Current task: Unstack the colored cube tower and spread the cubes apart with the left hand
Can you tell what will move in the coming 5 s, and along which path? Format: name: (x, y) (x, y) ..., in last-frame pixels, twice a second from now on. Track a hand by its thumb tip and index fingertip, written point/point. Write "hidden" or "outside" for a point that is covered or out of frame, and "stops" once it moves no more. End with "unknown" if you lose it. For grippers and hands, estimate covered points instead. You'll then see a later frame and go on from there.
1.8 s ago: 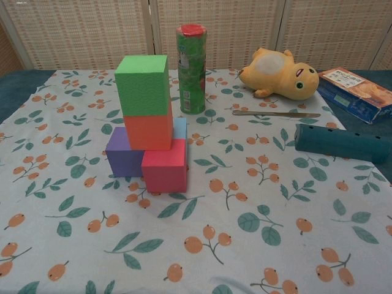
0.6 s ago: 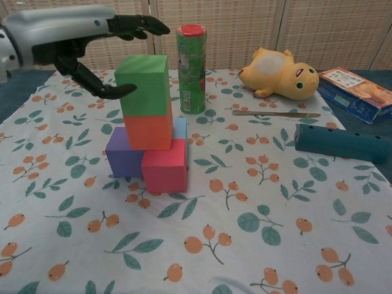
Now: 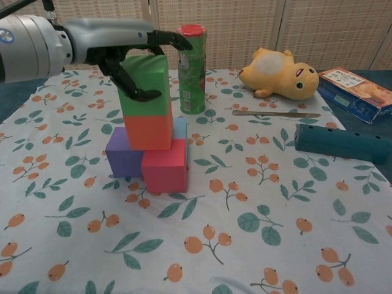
green cube: (143, 85) (145, 73) (66, 43) (49, 88) (73, 111) (75, 116) stops
orange cube: (148, 122) (148, 122) (148, 122) (148, 122) (148, 122) (148, 122) (148, 122) (148, 122) (149, 121) (88, 113) (38, 120)
left robot hand: (160, 93)/(191, 48) (164, 80)/(195, 31) (84, 49)/(104, 5) (66, 92)/(81, 57) (73, 114)/(89, 81) (77, 88)/(98, 50) (115, 121)/(153, 76) (146, 123)/(175, 81) (149, 127)/(175, 85) (87, 118)/(110, 79) (37, 125)/(59, 88)

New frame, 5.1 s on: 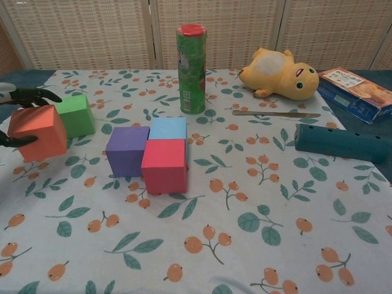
orange cube: (38, 133) (33, 136) (32, 141) stops
purple cube: (128, 151) (128, 151) (128, 151) (128, 151) (130, 151) (125, 146) (44, 175) (40, 179) stops
red cube: (165, 165) (165, 165) (165, 165) (165, 165) (165, 165) (167, 166) (167, 166) (167, 166) (167, 166) (168, 165) (182, 169)
left robot hand: (37, 138)/(61, 100) (21, 143)/(46, 104) (52, 147)/(84, 103) (102, 158)/(131, 117) (119, 157)/(143, 119) (114, 154)/(138, 113) (26, 189)/(64, 138) (11, 185)/(50, 132) (35, 193)/(76, 137) (98, 207)/(139, 150) (137, 214)/(176, 157)

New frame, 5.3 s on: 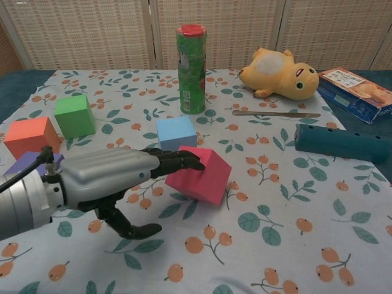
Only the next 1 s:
red cube: (199, 175) (204, 183) (215, 177)
left robot hand: (160, 227)/(204, 168) (175, 245)/(233, 172) (167, 213)/(215, 142)

